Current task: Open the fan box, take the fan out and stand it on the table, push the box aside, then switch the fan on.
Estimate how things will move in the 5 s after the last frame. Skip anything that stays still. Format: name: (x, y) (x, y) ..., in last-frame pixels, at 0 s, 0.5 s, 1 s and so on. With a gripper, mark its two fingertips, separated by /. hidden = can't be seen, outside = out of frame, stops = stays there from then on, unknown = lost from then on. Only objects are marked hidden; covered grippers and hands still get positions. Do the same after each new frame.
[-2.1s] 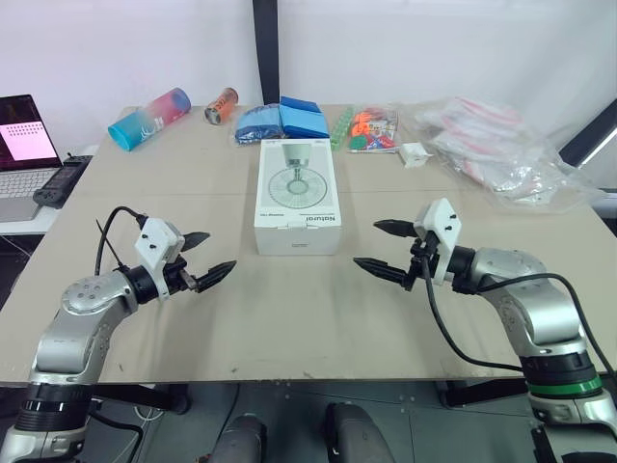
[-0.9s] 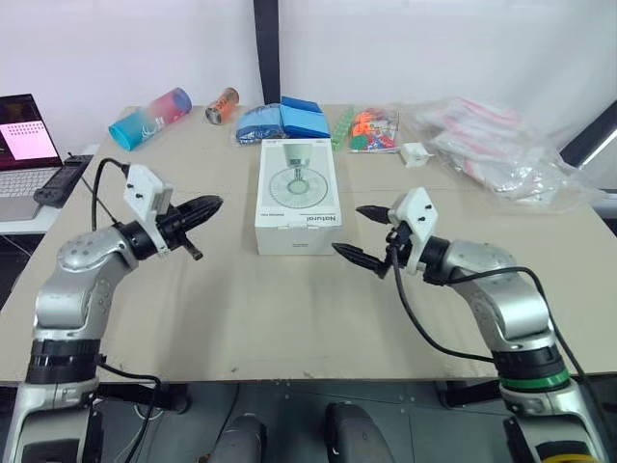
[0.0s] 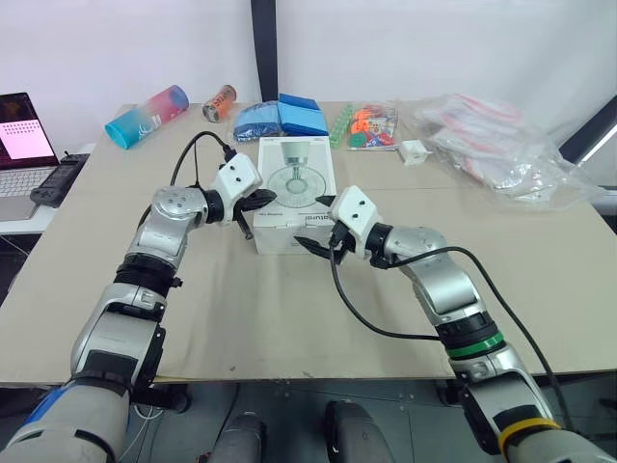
white fan box: (296, 196) (296, 196) (296, 195) (297, 194) (295, 200) (292, 205) stops
left gripper: (276, 194)/(277, 197) (278, 194)/(279, 197) (280, 196)/(281, 199) (282, 198)/(283, 201) (281, 200)/(282, 203) (276, 200)/(277, 203) (266, 199)/(267, 201) (248, 202)/(249, 205) (229, 215)/(229, 218) (264, 199)/(265, 202) (267, 201)/(267, 204)
right gripper: (315, 199)/(294, 236) (314, 195)/(292, 231) (321, 195)/(298, 229) (327, 196)/(303, 227) (328, 227)/(309, 261) (330, 253)/(314, 289) (332, 246)/(311, 280) (324, 234)/(301, 265) (311, 201)/(288, 227) (309, 205)/(286, 233) (307, 201)/(297, 214)

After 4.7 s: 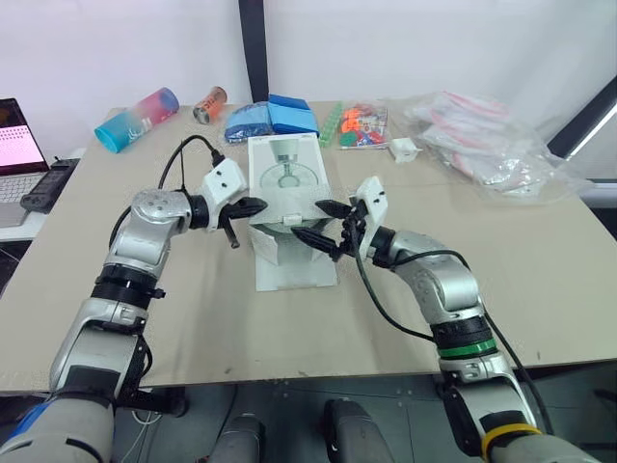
right gripper: (314, 203)/(290, 229) (302, 201)/(302, 204) (305, 229)/(305, 231) (318, 235)/(318, 238) (338, 235)/(338, 238) (336, 230)/(336, 233) (327, 225)/(327, 228) (324, 223)/(324, 226) (324, 234)/(324, 237) (319, 212)/(319, 215) (308, 200)/(308, 203)

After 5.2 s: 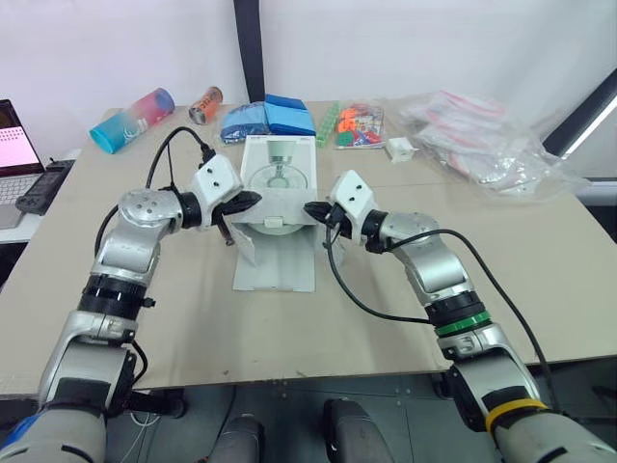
left gripper: (261, 196)/(261, 199) (257, 228)/(257, 231) (237, 235)/(237, 238) (236, 233)/(236, 236) (252, 231)/(252, 233) (222, 235)/(222, 238) (224, 237)/(224, 239) (226, 225)/(226, 228) (229, 220)/(229, 223) (224, 240)/(225, 243) (225, 275)/(226, 278)

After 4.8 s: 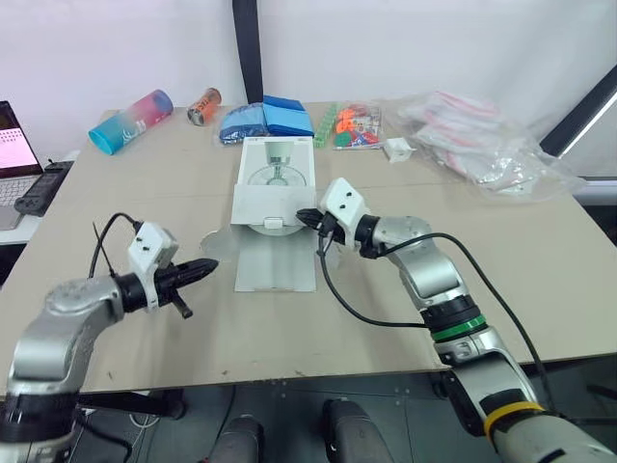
left gripper: (217, 260)/(218, 263) (237, 297)/(238, 300) (263, 273)/(265, 276) (276, 252)/(277, 257) (279, 234)/(280, 241) (286, 227)/(287, 234) (293, 222)/(294, 230) (290, 225)/(290, 233) (287, 225)/(287, 233) (285, 226)/(285, 235) (285, 230)/(285, 238)
right gripper: (296, 212)/(296, 215) (290, 208)/(290, 211) (296, 196)/(296, 199) (300, 190)/(300, 193) stops

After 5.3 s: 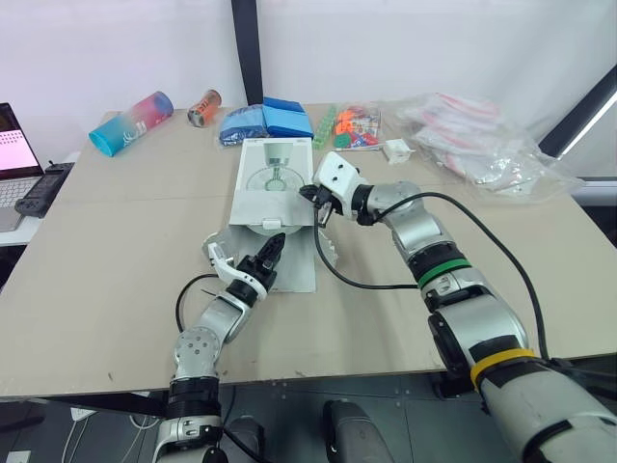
mint green desk fan: (275, 202) (275, 202) (275, 202) (274, 204) (274, 205) (272, 225) (272, 225) (272, 235) (273, 254) (273, 260) (275, 261)
left gripper: (284, 232)/(284, 240) (281, 226)/(282, 234) (279, 226)/(280, 234) (277, 228)/(278, 235) (275, 231)/(276, 237) (270, 262)/(271, 270) (263, 252)/(264, 273) (259, 257)/(259, 279) (257, 280)/(258, 300) (255, 284)/(257, 316) (241, 293)/(242, 314)
right gripper: (299, 189)/(299, 192) (299, 190)/(299, 193) (298, 190)/(298, 193) (298, 191)/(298, 194) (297, 192)/(297, 195) (293, 195)/(293, 198) (291, 196)/(291, 199) (288, 197)/(288, 200) (287, 197)/(287, 200) (286, 197)/(286, 200) (288, 179)/(288, 183)

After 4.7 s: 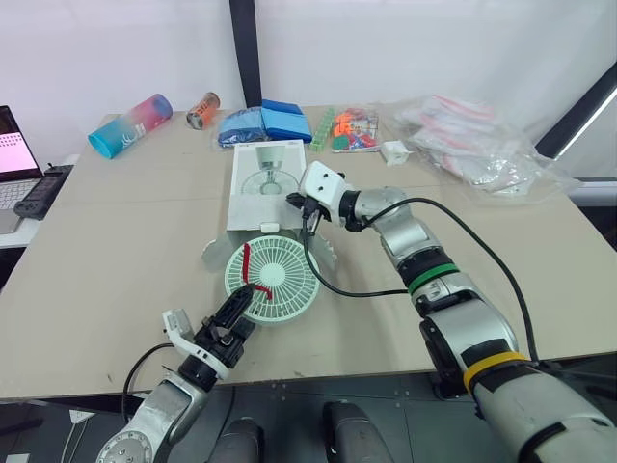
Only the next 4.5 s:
mint green desk fan: (274, 261) (276, 261) (277, 260) (277, 260) (277, 260) (278, 260) (279, 260) (280, 260) (280, 264) (278, 279)
left gripper: (254, 284)/(256, 322) (232, 300)/(233, 309) (218, 300)/(218, 317) (206, 297)/(204, 329) (212, 288)/(209, 323) (231, 277)/(226, 306) (249, 266)/(243, 288) (260, 265)/(251, 282) (260, 269)/(251, 286) (255, 282)/(247, 298)
right gripper: (285, 197)/(285, 200) (290, 168)/(290, 172) (320, 194)/(317, 212) (356, 235)/(350, 269) (372, 257)/(364, 299) (376, 267)/(367, 311) (379, 277)/(371, 324) (381, 280)/(372, 327) (377, 280)/(368, 329) (374, 281)/(365, 329)

